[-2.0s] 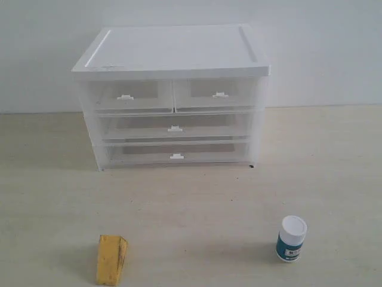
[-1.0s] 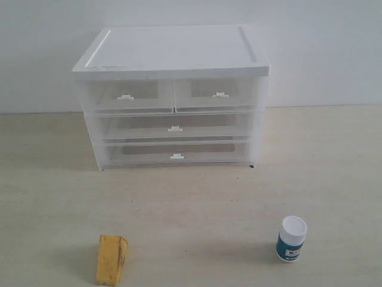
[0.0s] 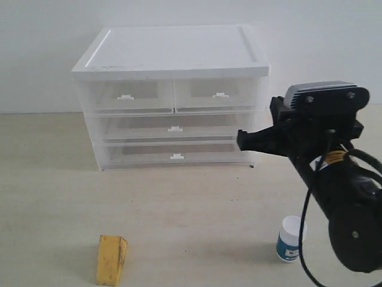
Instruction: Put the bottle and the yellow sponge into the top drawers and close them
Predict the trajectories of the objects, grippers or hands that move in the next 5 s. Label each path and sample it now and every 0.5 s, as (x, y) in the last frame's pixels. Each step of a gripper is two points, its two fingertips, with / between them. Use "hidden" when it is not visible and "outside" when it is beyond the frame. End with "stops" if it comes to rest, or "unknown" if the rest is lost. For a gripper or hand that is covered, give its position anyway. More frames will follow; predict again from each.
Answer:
small clear plastic drawer: (215, 91) (215, 91) (215, 91) (217, 94) (218, 98) (220, 105) (222, 114) stops
robot's right gripper: (278, 100)/(278, 100) (225, 106)/(249, 105) (202, 102)/(235, 101) (211, 93)/(237, 93) (212, 99)/(228, 98) (212, 117)/(229, 117) (213, 133)/(231, 133) (187, 150)/(234, 144) (227, 167)/(228, 167) (227, 222)/(227, 222) (307, 255)/(307, 255)

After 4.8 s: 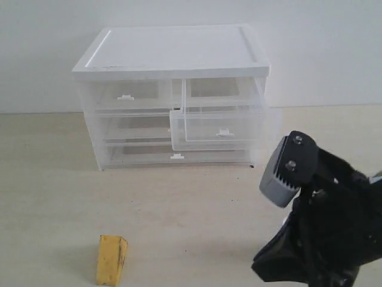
white bottle with teal label: (291, 239) (291, 239) (291, 239) (291, 239) (291, 239) (292, 220) (268, 166) (243, 111) (221, 75) (214, 90) (215, 106)
robot's right gripper: (253, 268)/(253, 268) (341, 235)/(341, 235) (293, 233)/(320, 207) (281, 240)/(306, 217) (277, 244)/(299, 224) (282, 228)/(295, 211) (254, 163)/(264, 143) (234, 75)/(242, 54) (216, 80)/(222, 63) (210, 96)/(216, 83) (209, 97)/(216, 84)

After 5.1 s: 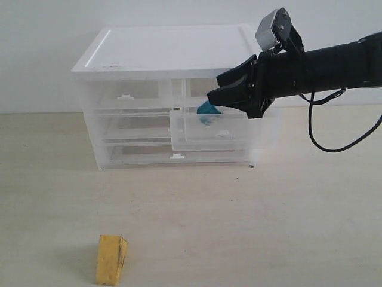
white bottle with teal label: (215, 109) (221, 114) (226, 119) (230, 123) (230, 123) (230, 123) (230, 123) (230, 123) (231, 115) (229, 104) (229, 96)
small clear plastic drawer: (222, 115) (222, 115) (222, 115) (222, 115) (222, 115) (222, 115) (222, 115) (222, 115) (222, 110) (219, 102) (218, 96)
robot's right gripper: (209, 98)/(218, 82) (217, 79)/(233, 62) (294, 35)/(294, 35) outside (281, 78)/(281, 78) (244, 132)/(244, 132) (228, 145)/(228, 145) (222, 131)/(222, 131) (232, 114)/(232, 114) (221, 98)/(221, 98) (230, 87)/(230, 87)

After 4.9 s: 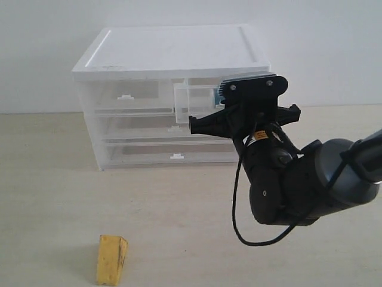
white bottle with teal label: (230, 98) (227, 89) (227, 89) hidden (227, 89) stops
robot's right gripper: (230, 90)/(230, 90) (228, 80)/(228, 80) (222, 81)/(222, 81) (202, 98)/(202, 98) (246, 151)/(246, 151) outside outside outside outside outside outside

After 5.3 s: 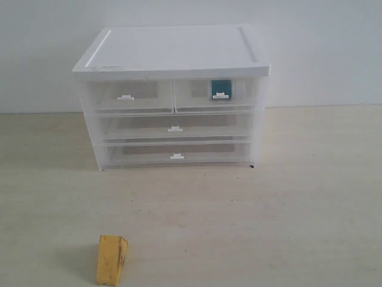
robot's left gripper: outside outside outside outside outside outside (28, 92)/(31, 92) (76, 108)/(78, 108) (97, 109)/(117, 112) (110, 104)/(143, 109) (108, 107)/(143, 110)

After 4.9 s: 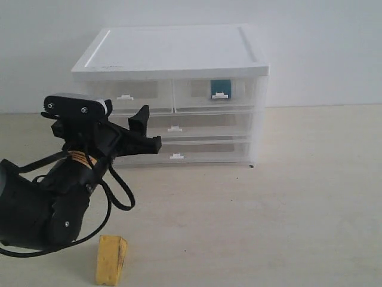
small clear plastic drawer: (130, 93) (130, 93) (130, 93) (130, 93) (130, 93) (128, 95) (121, 104) (117, 116) (111, 125) (112, 127) (113, 128)
robot's left gripper: (110, 104)/(146, 109) (107, 98)/(143, 99) (103, 98)/(137, 99) (109, 88)/(143, 89) (113, 94)/(144, 95) (116, 96)/(133, 97) (109, 111)/(127, 112) (108, 133)/(128, 135) (96, 149)/(117, 151) (101, 150)/(132, 154) (94, 174)/(146, 183)

